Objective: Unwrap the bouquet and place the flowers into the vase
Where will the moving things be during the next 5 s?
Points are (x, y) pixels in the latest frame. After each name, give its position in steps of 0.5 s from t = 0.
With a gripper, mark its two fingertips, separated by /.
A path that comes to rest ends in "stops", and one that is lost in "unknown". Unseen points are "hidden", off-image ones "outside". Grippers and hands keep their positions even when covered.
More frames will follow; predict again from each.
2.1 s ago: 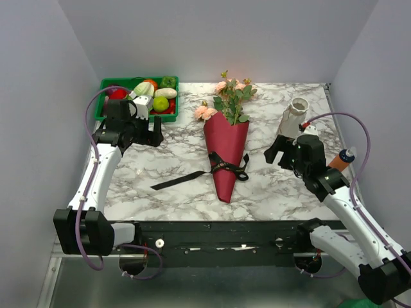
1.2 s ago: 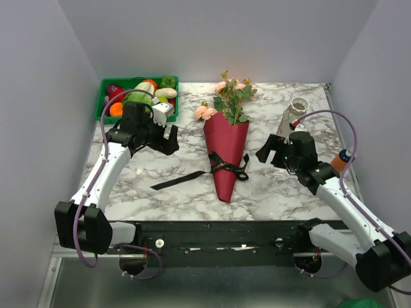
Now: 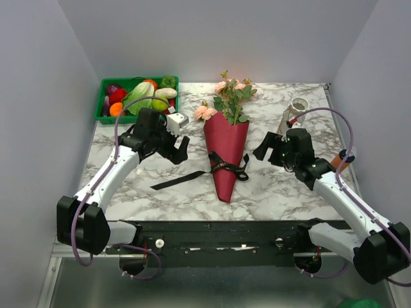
black ribbon: (215, 169) (215, 169) (215, 168) (215, 168) (214, 166) (211, 162) (207, 167) (204, 173) stops
robot's left gripper: (172, 145)/(188, 157) (193, 156)/(204, 171) (195, 162)/(205, 178) (196, 168)/(196, 169) (194, 166)/(194, 166) (188, 160)/(188, 160) (125, 138)/(125, 138) (123, 134)/(144, 143) (184, 126)/(196, 136) (206, 118)/(216, 126) (210, 127)/(215, 131)
robot's right gripper: (254, 152)/(272, 157) (246, 150)/(261, 156) (242, 156)/(256, 162) (243, 159)/(253, 164) (239, 167)/(245, 170) (248, 158)/(248, 158) (272, 150)/(272, 150) (279, 152)/(299, 163) (287, 141)/(307, 148) (279, 140)/(300, 145) (277, 140)/(297, 144)

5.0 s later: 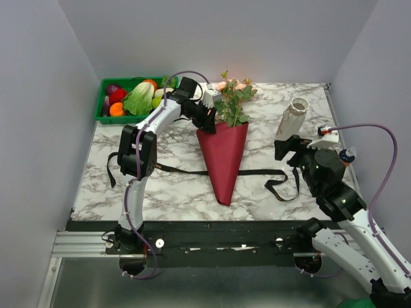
red and brown wrapping paper: (223, 157) (217, 153) (212, 149) (220, 154) (229, 169) (225, 173) stops
robot's left gripper: (210, 127)/(215, 132) (212, 121)/(212, 121) (203, 112)/(203, 112) (210, 111)/(221, 121) (180, 116)/(195, 124) (131, 110)/(153, 114) (185, 126)/(197, 136) (195, 135)/(204, 144) (199, 141)/(207, 149) (205, 149)/(205, 149) (208, 148)/(208, 148)
robot's right gripper: (277, 140)/(297, 144) (277, 142)/(295, 145) (277, 144)/(295, 146) (277, 144)/(297, 147) (278, 146)/(298, 148) (271, 148)/(291, 150) (247, 151)/(265, 151) (252, 144)/(270, 142) stops

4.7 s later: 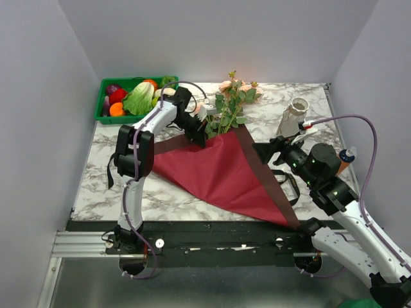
red and brown wrapping paper: (222, 173) (223, 175) (225, 178) (216, 188) (210, 198) stops
long peach rose stem: (230, 128) (230, 128) (230, 128) (230, 128) (230, 128) (230, 128) (229, 128) (225, 128) (235, 140) (241, 146) (243, 147)
pale pink rose stem: (219, 138) (219, 138) (219, 138) (219, 138) (219, 138) (219, 138) (219, 138) (223, 139) (232, 151) (236, 155) (237, 155)
robot's left gripper: (205, 146)/(205, 146) (211, 162)/(211, 165) (197, 174)/(192, 193) (189, 138)/(191, 169) (175, 144)/(189, 158) (153, 156)/(169, 164) (152, 157)/(168, 166) (149, 158)/(166, 167) (149, 162)/(165, 171) stops
robot's right gripper: (254, 143)/(269, 139) (259, 138)/(276, 134) (247, 149)/(261, 146) (215, 197)/(226, 189) (229, 146)/(243, 144) (226, 133)/(235, 133) (224, 129)/(231, 130) (227, 132)/(228, 132) (234, 127)/(234, 127) (236, 146)/(245, 146) (241, 154)/(250, 154)

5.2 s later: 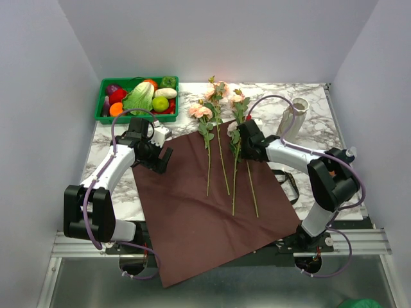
long peach rose stem: (244, 147) (247, 139) (264, 100) (295, 45) (327, 32) (325, 38) (321, 53) (317, 65) (314, 63) stops
robot's right gripper: (244, 155)/(248, 155) (246, 154)/(246, 154) (252, 123)/(252, 123) (291, 45)/(291, 45) (324, 26)/(324, 26) (319, 42)/(319, 42) (308, 58)/(320, 60) (300, 70)/(325, 75) (269, 99)/(290, 100) (232, 127)/(249, 124) (228, 144)/(243, 142)

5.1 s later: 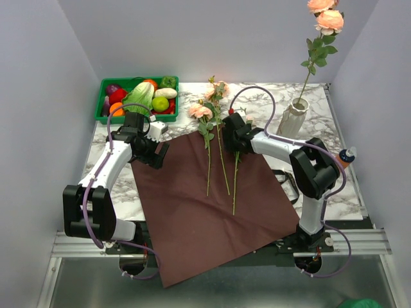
pale pink rose stem: (239, 154) (238, 155) (242, 113) (316, 56) (357, 48) (357, 52) (339, 66) (323, 90) stops
robot's right gripper: (229, 147)/(244, 145) (234, 147)/(238, 147) (235, 116)/(235, 116) (307, 47)/(307, 47) (368, 40)/(368, 40) (358, 44)/(358, 44) (328, 55)/(342, 61) (312, 61)/(335, 68) (243, 102)/(262, 99) (221, 124)/(236, 120) (215, 126)/(226, 123)

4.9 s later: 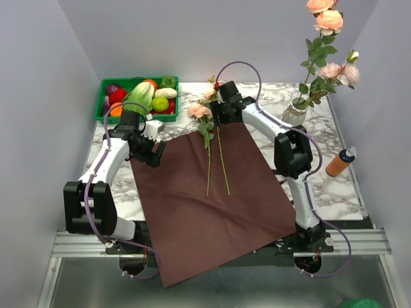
long peach rose stem with bud: (219, 129) (219, 129) (218, 129) (219, 124) (234, 87) (287, 39) (324, 29) (317, 37) (306, 52) (303, 64) (300, 64)
robot's left gripper: (141, 156)/(159, 164) (143, 150)/(160, 158) (141, 147)/(158, 156) (137, 148)/(155, 158) (136, 150)/(154, 160) (135, 151)/(154, 161) (136, 149)/(154, 158) (137, 150)/(155, 158) (137, 150)/(155, 159) (137, 149)/(155, 158) (134, 145)/(153, 154)
robot's right gripper: (215, 125)/(227, 121) (213, 131)/(223, 127) (217, 133)/(223, 131) (220, 132)/(220, 132) (233, 87)/(233, 87) (286, 43)/(286, 43) (328, 17)/(328, 17) (316, 36)/(316, 36) (301, 50)/(312, 50) (286, 64)/(308, 62) (211, 115)/(231, 106)

